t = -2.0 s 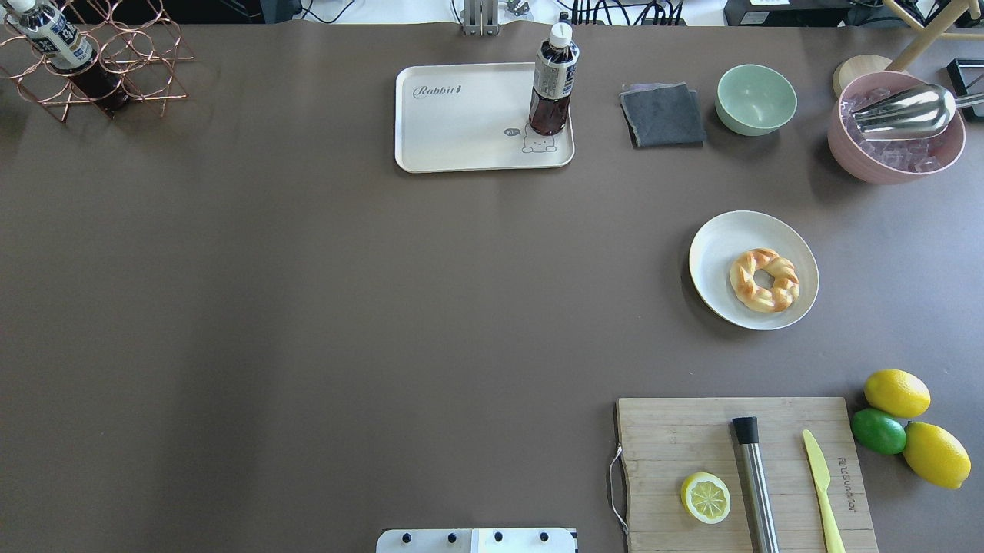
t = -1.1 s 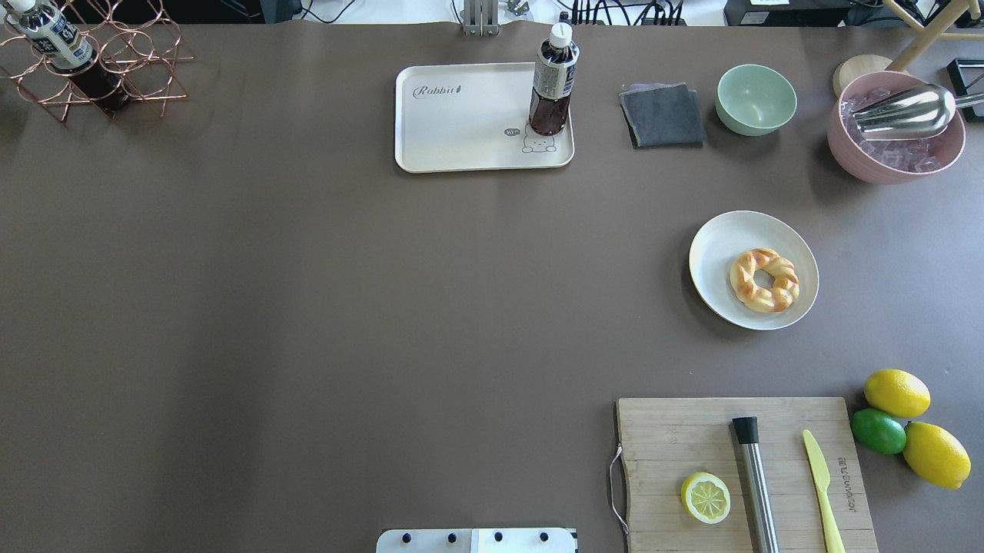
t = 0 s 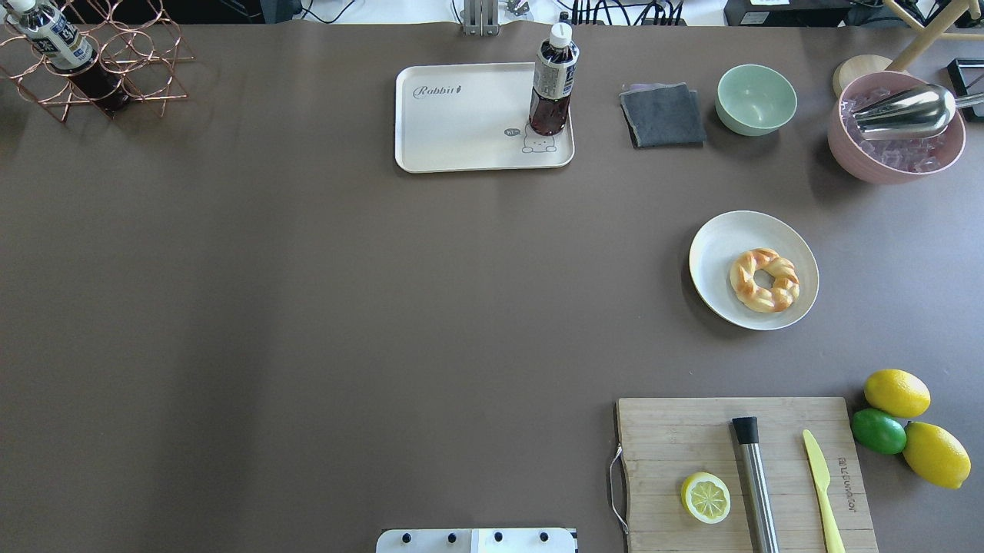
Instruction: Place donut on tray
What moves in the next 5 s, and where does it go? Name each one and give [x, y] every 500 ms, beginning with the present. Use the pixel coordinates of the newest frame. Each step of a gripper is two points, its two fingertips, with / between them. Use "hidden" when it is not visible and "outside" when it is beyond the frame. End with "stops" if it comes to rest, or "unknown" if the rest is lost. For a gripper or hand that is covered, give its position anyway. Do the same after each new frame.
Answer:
white round plate: [753, 270] [753, 270] [753, 270] [753, 270] [753, 270] [748, 267] [734, 259] [685, 240] [574, 223] [516, 230] [489, 252]
golden twisted donut: [764, 281] [764, 281] [764, 281] [764, 281] [764, 281] [758, 278] [745, 271] [697, 252] [590, 236] [534, 244] [507, 266]
robot's left gripper: outside outside outside outside outside outside outside outside outside outside/[46, 227] [245, 253]/[302, 230]
robot's right gripper: outside [877, 238]/[927, 234] [826, 253]/[868, 251] [808, 260]/[844, 260] [803, 261]/[831, 261] [803, 263]/[826, 264] [807, 261]/[809, 261] [747, 224]/[749, 224] [636, 213]/[638, 214] [569, 235]/[571, 235] [568, 253]/[570, 254]

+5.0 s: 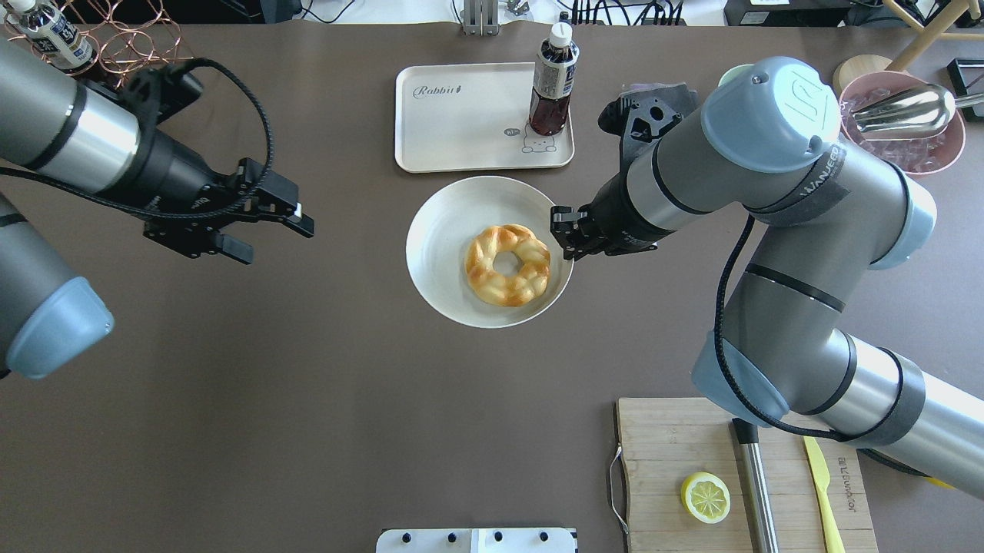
white round plate: [489, 252] [490, 269] [483, 275] [480, 278] [479, 281] [475, 268] [456, 220] [425, 130] [437, 122] [450, 116] [463, 109]
golden twisted donut: [507, 266] [509, 282] [502, 289] [499, 291] [497, 293] [491, 282] [472, 233] [442, 141] [454, 130] [468, 120] [481, 111]
robot's left gripper: [242, 252]/[299, 229] [347, 284]/[403, 262] [377, 302]/[425, 285] [391, 303]/[419, 293] [405, 299]/[408, 298] [406, 298]/[408, 297] [391, 255]/[393, 254] [372, 169]/[374, 167] [377, 123]/[378, 121] [412, 127]/[412, 125] [440, 152]/[440, 150]
robot's right gripper: [568, 253]/[570, 253] [570, 270]/[572, 270] [564, 277]/[566, 277] [561, 277]/[564, 278] [550, 281]/[561, 284] [527, 271]/[590, 288] [560, 249]/[628, 261] [643, 246]/[708, 240] [758, 243]/[818, 227] [813, 242]/[872, 225] [823, 242]/[882, 225]

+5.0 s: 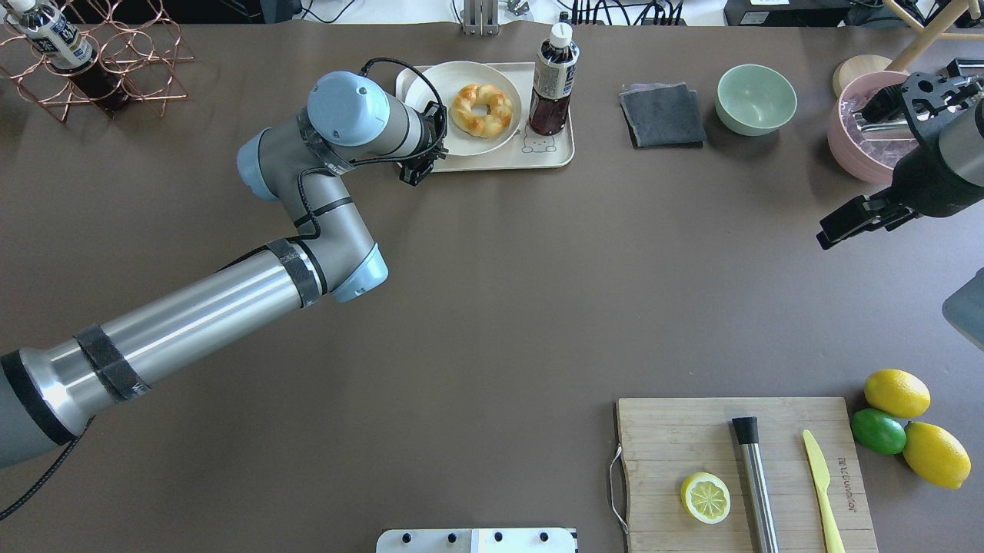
robot's left gripper: [439, 151]/[440, 150] [438, 154]/[439, 153] [432, 153]/[433, 151] [408, 166]/[423, 144] [280, 183]/[329, 152] [29, 174]/[104, 170] outside outside outside stops
robot's right gripper: [823, 242]/[882, 225] [826, 245]/[886, 227] [827, 245]/[886, 228] [832, 244]/[891, 225] [886, 219]/[941, 196] [965, 204]/outside outside outside outside outside outside

